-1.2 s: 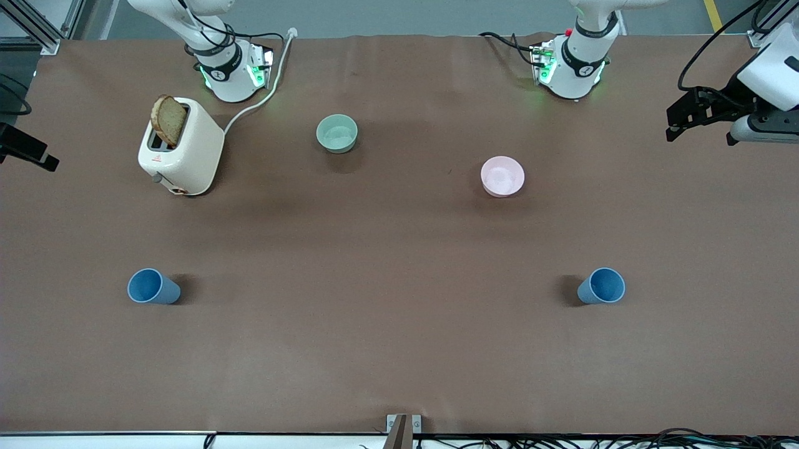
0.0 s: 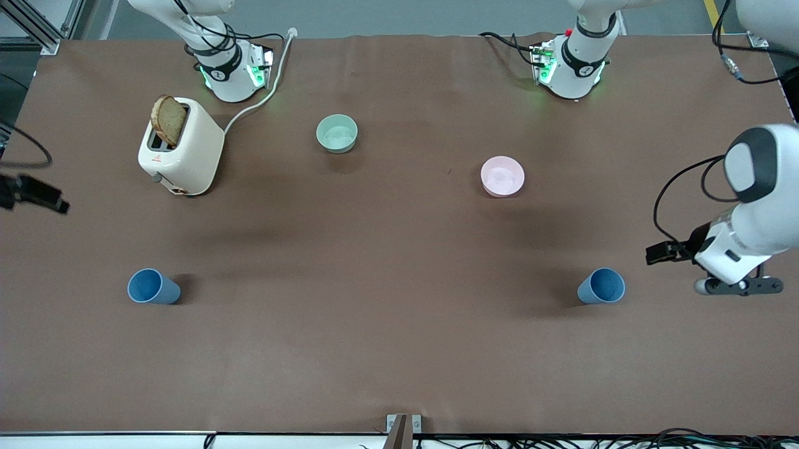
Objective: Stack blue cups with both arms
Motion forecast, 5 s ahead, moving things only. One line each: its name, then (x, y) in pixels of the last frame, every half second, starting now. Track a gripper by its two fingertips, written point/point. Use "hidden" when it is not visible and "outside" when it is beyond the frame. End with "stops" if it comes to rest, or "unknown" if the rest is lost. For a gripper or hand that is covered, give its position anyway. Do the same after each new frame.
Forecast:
blue cup: (154, 287) (154, 287) (154, 287) (154, 289) (143, 292) (165, 288) (241, 259) (363, 202) (388, 206) (403, 215) (410, 221)
blue cup: (602, 287) (602, 287) (602, 287) (572, 282) (491, 254) (431, 237) (409, 234) stops
robot's left gripper: (650, 261)/(691, 260) (616, 277)/(647, 276) (614, 280)/(624, 279) (599, 283)/(601, 283) (505, 252)/(507, 251) (428, 226)/(430, 225) (414, 234)/(425, 229) (456, 255)/(489, 236) (589, 234)/(631, 219) (672, 186)/(724, 179) (687, 145)/(744, 141)
robot's right gripper: (17, 206)/(66, 210) (68, 284)/(110, 282) (109, 294)/(146, 292) (130, 294)/(147, 293) (128, 296)/(129, 296) (130, 297)/(132, 298) (209, 258)/(211, 258) (341, 201)/(343, 201) (391, 215)/(393, 216) stops

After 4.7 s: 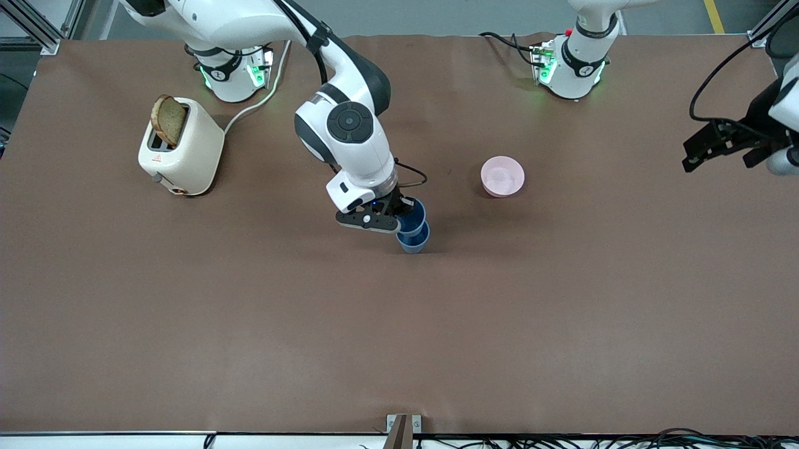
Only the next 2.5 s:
robot's left gripper: (687, 168)/(742, 163) (684, 139)/(741, 136) (673, 140)/(729, 138) stops
robot's right gripper: (392, 217)/(394, 218) (394, 221)/(396, 221) (393, 221)/(399, 222) (389, 221)/(405, 223) (228, 205)/(270, 223) (52, 181)/(105, 193)

